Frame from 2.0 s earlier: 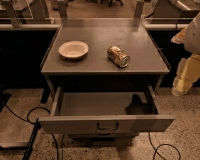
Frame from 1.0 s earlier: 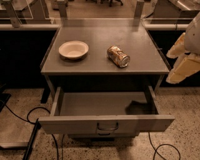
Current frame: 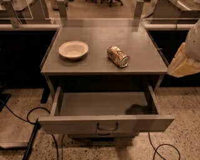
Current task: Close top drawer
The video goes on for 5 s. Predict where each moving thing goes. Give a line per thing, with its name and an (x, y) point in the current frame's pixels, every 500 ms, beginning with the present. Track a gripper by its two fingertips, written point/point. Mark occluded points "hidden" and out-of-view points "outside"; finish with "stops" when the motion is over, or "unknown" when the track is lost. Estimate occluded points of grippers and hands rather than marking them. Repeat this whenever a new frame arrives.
robot gripper with yellow fingers: (168, 68)/(169, 73) (161, 88)/(162, 93) (152, 109)/(154, 113) (149, 116)/(150, 120) (145, 123)/(146, 126) (141, 128)/(142, 132) (138, 131)/(140, 134) (137, 129)/(138, 132) (136, 125)/(137, 128) (135, 122)/(136, 126) (135, 122)/(136, 126)

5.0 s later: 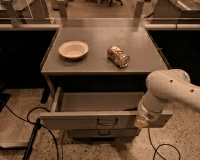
gray drawer with metal handle: (106, 108) (106, 107) (106, 104) (105, 99) (105, 98) stops
robot gripper with yellow fingers: (135, 122)/(136, 126) (136, 118)/(135, 132) (137, 113)/(136, 135) (137, 108)/(136, 138) (136, 113)/(136, 133) (136, 120)/(136, 126) (137, 117)/(138, 121) (139, 113)/(140, 116) (139, 110)/(140, 113) (137, 109)/(137, 112) (137, 108)/(137, 112)

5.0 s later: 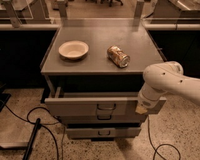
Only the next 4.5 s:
gray drawer with metal handle: (105, 97) (105, 93) (105, 89) stops
robot gripper with yellow fingers: (137, 108)/(137, 112) (137, 102)/(136, 119) (138, 97)/(135, 126) (138, 97)/(135, 122) (138, 98)/(136, 118) (137, 100)/(137, 112) (137, 102)/(137, 105) (136, 99)/(137, 102) stops

